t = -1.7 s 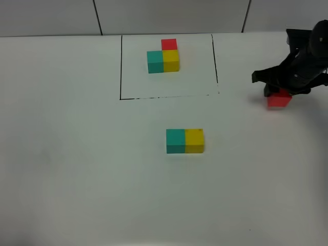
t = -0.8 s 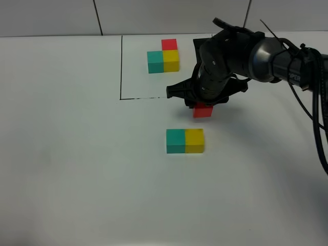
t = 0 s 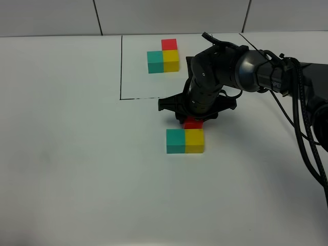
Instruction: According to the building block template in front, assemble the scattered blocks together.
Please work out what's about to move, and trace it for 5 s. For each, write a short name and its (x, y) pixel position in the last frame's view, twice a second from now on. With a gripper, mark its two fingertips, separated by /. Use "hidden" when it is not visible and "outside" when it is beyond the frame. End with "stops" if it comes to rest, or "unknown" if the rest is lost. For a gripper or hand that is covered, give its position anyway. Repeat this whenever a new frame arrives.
black gripper: (182, 122)/(204, 120) (180, 123)/(202, 122) (180, 124)/(202, 122) (182, 125)/(203, 122) (183, 125)/(204, 123) (183, 125)/(204, 123) (183, 126)/(204, 123) (183, 127)/(204, 124) stops

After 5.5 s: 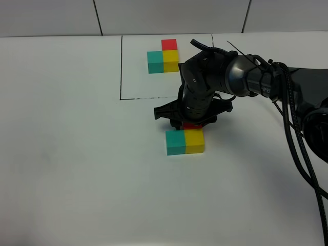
black gripper: (178, 129)/(206, 125) (171, 123)/(209, 117) (198, 96)/(242, 87) (256, 83)/(295, 75) (301, 95)/(325, 91) (323, 108)/(327, 106) outside outside outside outside outside

